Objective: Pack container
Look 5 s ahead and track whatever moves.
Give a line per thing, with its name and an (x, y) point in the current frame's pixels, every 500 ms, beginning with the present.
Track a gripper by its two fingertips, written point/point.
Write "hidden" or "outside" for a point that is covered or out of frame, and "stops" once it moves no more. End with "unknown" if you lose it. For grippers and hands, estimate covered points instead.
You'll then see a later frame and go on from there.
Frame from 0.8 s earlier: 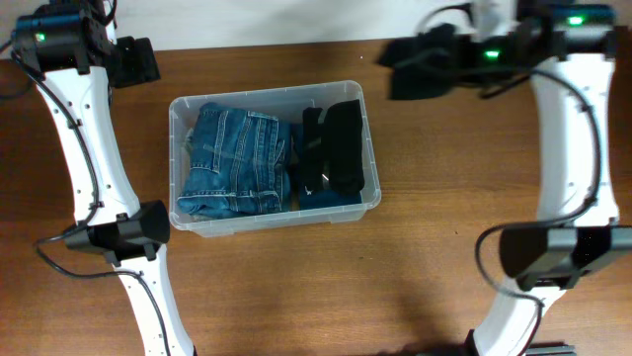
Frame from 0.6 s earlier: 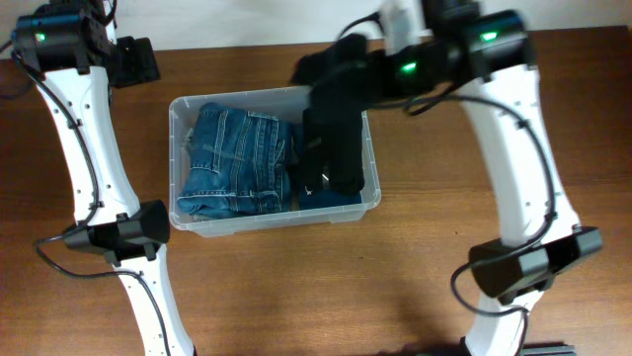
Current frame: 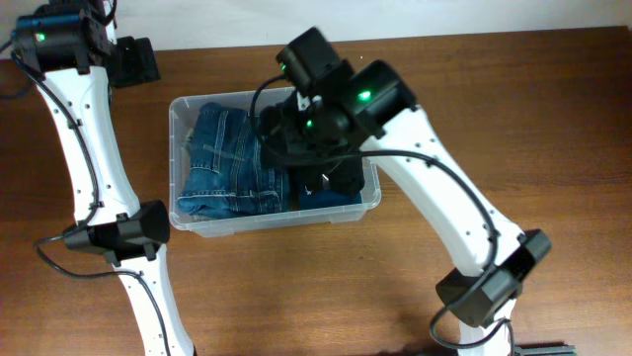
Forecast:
black folded garment: (290, 143) (292, 158) (292, 163) stops
robot's left gripper: (94, 82)/(149, 70) (93, 82)/(149, 70) (93, 82)/(149, 70) (93, 82)/(149, 70) (94, 82)/(149, 70) (93, 82)/(149, 69) (94, 82)/(149, 69) (94, 82)/(149, 69) (94, 82)/(149, 69) (91, 79)/(147, 66) (35, 18)/outside
robot's right gripper: (301, 134)/(301, 134) (273, 168)/(322, 158) (360, 112)/(417, 109) (395, 84)/(453, 81) (422, 80)/(491, 72) (440, 189)/(498, 182) (439, 208)/(491, 204) (440, 212)/(491, 211) stops

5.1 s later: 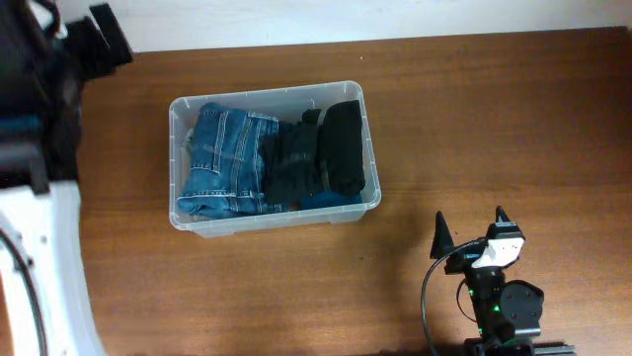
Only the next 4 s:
robot's left gripper: (38, 36)/(108, 17) (80, 150)/(144, 133) (109, 205)/(170, 193) (124, 225)/(182, 215) (145, 235)/(197, 226) stops

